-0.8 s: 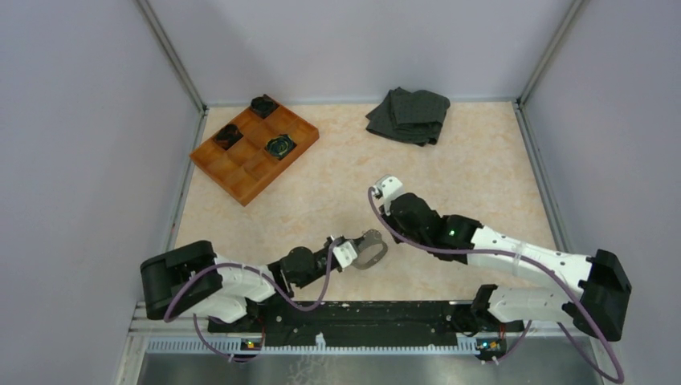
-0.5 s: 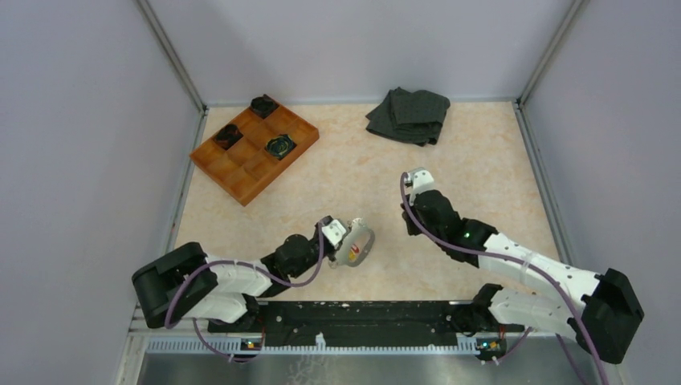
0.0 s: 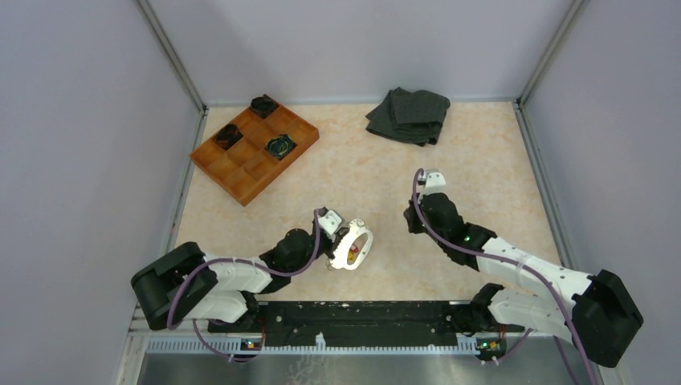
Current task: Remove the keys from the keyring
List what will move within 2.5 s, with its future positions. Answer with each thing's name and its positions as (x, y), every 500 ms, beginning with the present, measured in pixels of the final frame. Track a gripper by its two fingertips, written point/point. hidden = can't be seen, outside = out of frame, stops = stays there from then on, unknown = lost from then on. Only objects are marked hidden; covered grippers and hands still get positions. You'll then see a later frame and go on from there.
robot's left gripper: (349, 229)/(349, 229) (349, 230)/(349, 230) (346, 226)/(351, 230) (330, 215)/(353, 229) (322, 216)/(347, 225) (319, 218)/(345, 226)
robot's right gripper: (407, 212)/(407, 212) (403, 210)/(418, 209) (396, 211)/(426, 209) (382, 213)/(411, 209) (375, 217)/(402, 213) (376, 216)/(405, 211)

